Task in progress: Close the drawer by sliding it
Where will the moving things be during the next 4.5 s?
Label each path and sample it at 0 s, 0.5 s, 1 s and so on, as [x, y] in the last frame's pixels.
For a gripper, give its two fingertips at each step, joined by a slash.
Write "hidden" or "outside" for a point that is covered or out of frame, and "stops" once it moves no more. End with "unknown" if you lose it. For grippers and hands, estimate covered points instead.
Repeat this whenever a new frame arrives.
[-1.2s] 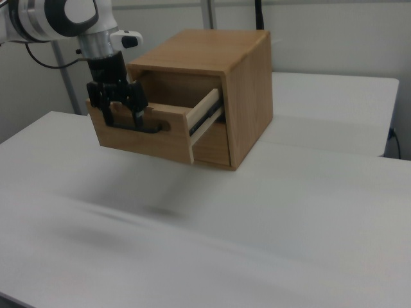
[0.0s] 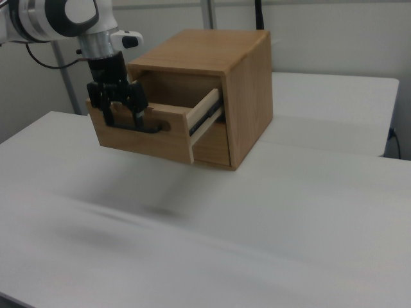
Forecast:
wooden drawer with black handle: [162, 116] [162, 116] [163, 115] [165, 113] [167, 111] [176, 102] [184, 94] [191, 88] stops
gripper: [141, 126]/[114, 124] [135, 132]/[123, 131] [126, 138]/[126, 138] [125, 153]/[124, 153] [137, 139]/[137, 138] [147, 129]/[147, 129] [164, 114]/[164, 114] [172, 108]/[172, 108] [172, 106]/[172, 106] [152, 122]/[150, 121]

